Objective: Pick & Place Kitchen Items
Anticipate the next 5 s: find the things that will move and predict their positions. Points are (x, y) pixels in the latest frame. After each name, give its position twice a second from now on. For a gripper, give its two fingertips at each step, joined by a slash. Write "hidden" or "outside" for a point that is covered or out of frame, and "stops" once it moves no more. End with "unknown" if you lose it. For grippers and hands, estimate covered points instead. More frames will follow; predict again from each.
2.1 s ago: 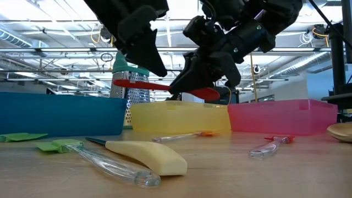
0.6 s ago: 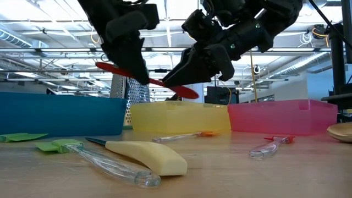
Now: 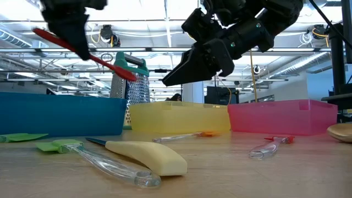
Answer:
red silicone spoon: (87, 56) (47, 80) hidden hidden hidden hidden hidden hidden hidden hidden hidden
gold spoon: (342, 133) (342, 133) (342, 133) (342, 133) (342, 133) (342, 133) (342, 133) (339, 135) (335, 139) (287, 109) (252, 98)
robot's left gripper: (87, 60)/(88, 60) (54, 89)/(55, 90) (52, 116)/(53, 118) (58, 112)/(61, 115) (61, 110)/(66, 113) (61, 109)/(66, 111) (69, 106)/(76, 108) (78, 106)/(85, 107) (82, 105)/(89, 106) (133, 68)/(138, 61) (148, 53)/(150, 45)
robot's right gripper: (164, 85)/(163, 84) (164, 84)/(163, 84) (164, 84)/(163, 84) (184, 105)/(179, 102) (238, 90)/(225, 88) (328, 120)/(297, 122) outside/(324, 134) outside/(337, 151) outside/(349, 154) (279, 111)/(278, 110) (242, 101)/(242, 101)

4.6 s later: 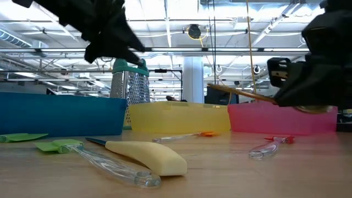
gold spoon: (275, 100) (247, 98) (227, 89) (220, 78) (215, 71) (212, 72) (209, 74) (199, 74) (177, 54) (118, 58) (82, 64)
robot's left gripper: (141, 58)/(146, 49) (154, 54)/(156, 45) (196, 54)/(201, 53) (205, 52)/(211, 51) (197, 63)/(201, 66) (197, 65)/(200, 66) (197, 66)/(198, 66) (189, 71)/(189, 71) (164, 45)/(165, 44) (98, 44)/(98, 44) (62, 60)/(62, 61)
robot's right gripper: (272, 106)/(270, 105) (238, 101)/(237, 101) (229, 93)/(228, 93) (221, 87)/(221, 86) (211, 74)/(210, 73) (206, 72)/(206, 71) (206, 68)/(204, 67) (207, 66)/(202, 63) (225, 67)/(215, 64) (257, 73)/(241, 75) (270, 71)/(255, 74)

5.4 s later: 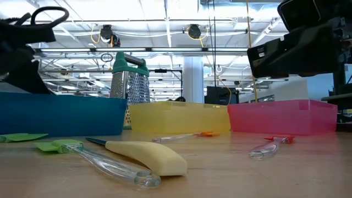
robot's left gripper: (49, 98)/(49, 99) (53, 107)/(53, 108) (48, 111)/(49, 115) (54, 99)/(54, 103) (50, 81)/(53, 78) outside outside outside outside outside (94, 69)/(98, 68)
robot's right gripper: (264, 73)/(252, 75) (263, 73)/(252, 75) (264, 74)/(253, 76) (261, 73)/(250, 74) (243, 69)/(235, 67) (229, 56)/(222, 53) (216, 46)/(212, 42) (216, 43)/(212, 40) (216, 44)/(212, 41) (217, 46)/(212, 43) (207, 37)/(204, 38)

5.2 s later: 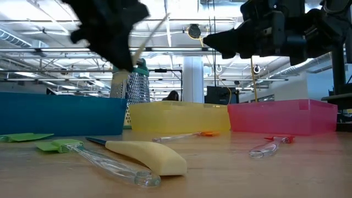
cream-handled knife: (140, 51) (165, 43) (185, 37) (185, 38) (189, 42) (201, 49) (242, 68) (262, 90) (264, 100) (264, 105) hidden
robot's left gripper: (128, 71)/(132, 71) (177, 57)/(181, 56) (177, 56)/(181, 56) (177, 56)/(181, 56) (177, 56)/(181, 56) (177, 56)/(181, 56) (178, 56)/(181, 57) (170, 45)/(173, 45) (123, 21)/(126, 20) (109, 21)/(112, 20) (105, 25)/(107, 23)
robot's right gripper: (206, 41)/(203, 43) (197, 52)/(196, 55) (196, 16)/(196, 23) (188, 19)/(190, 28) (189, 28)/(189, 29) (196, 35)/(196, 35) (240, 48)/(240, 48) (263, 91)/(263, 91) (260, 93)/(260, 93) (260, 98)/(264, 101) (262, 95)/(268, 99)

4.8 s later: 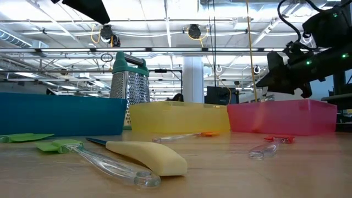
cream-handled knife: (142, 153) (142, 153) (142, 153) (142, 153) (142, 153) (142, 153) (142, 153) (142, 153) (143, 153) (152, 149) (171, 139)
robot's left gripper: (106, 24)/(109, 23) (105, 25)/(107, 23) (106, 24)/(109, 22) (109, 36)/(112, 35) (114, 76)/(113, 75) (144, 77)/(137, 76) (145, 106)/(135, 105) (147, 126)/(124, 125) (140, 146)/(113, 146) (136, 150)/(126, 150) (182, 137)/(178, 138)
robot's right gripper: (259, 91)/(264, 94) (266, 99)/(272, 103) (263, 104)/(269, 108) (251, 83)/(254, 88) (246, 61)/(248, 67) (246, 63)/(248, 68) (243, 78)/(246, 83) (244, 89)/(247, 94) stops

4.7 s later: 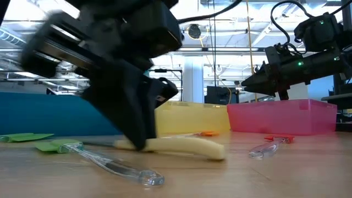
cream-handled knife: (158, 146) (179, 135) (191, 127) (202, 118) (210, 100) (215, 88) (217, 87) (216, 86) (219, 81) (237, 71) (257, 58)
robot's left gripper: (152, 146)/(147, 146) (187, 134)/(185, 135) (187, 134)/(184, 136) (210, 114)/(209, 115) (226, 84)/(227, 84) (225, 83)/(226, 83) (225, 80)/(226, 81) (224, 80)/(226, 81) (221, 77)/(224, 78) (205, 39)/(211, 38) (185, 26)/(191, 24)
robot's right gripper: (244, 91)/(247, 95) (244, 90)/(246, 94) (244, 90)/(246, 94) (240, 71)/(240, 76) (232, 68)/(227, 70) (231, 81)/(227, 81) (231, 83)/(228, 83) (230, 82)/(228, 82) (229, 82)/(228, 82) (236, 65)/(234, 66) (264, 58)/(265, 58)

